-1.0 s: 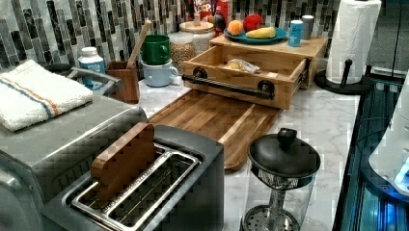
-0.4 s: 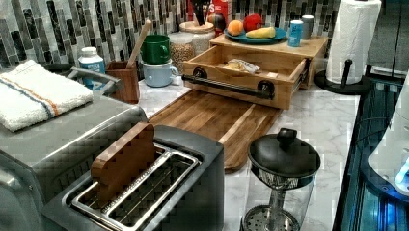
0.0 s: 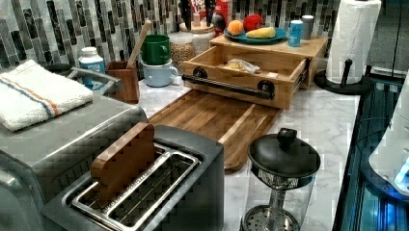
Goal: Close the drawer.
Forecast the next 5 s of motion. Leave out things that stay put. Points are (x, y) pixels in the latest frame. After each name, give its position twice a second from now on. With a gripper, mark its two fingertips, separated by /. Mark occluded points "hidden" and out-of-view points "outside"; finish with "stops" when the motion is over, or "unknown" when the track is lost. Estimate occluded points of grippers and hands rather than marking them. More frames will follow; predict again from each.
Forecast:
wooden drawer with black handle: (245, 75) (245, 75) (245, 75) (245, 75) (246, 73) (249, 72) (252, 69) (257, 65) (261, 62) (264, 59) (264, 59)
black robot gripper: (189, 31)/(209, 27) (197, 56)/(212, 50) (205, 77)/(210, 72) (207, 96)/(210, 92) (213, 97)/(216, 94) (220, 95)/(223, 92) (227, 91)/(230, 88) (233, 86)/(236, 83) (240, 80)/(242, 77) (245, 75)/(246, 73) (243, 76)/(245, 73)

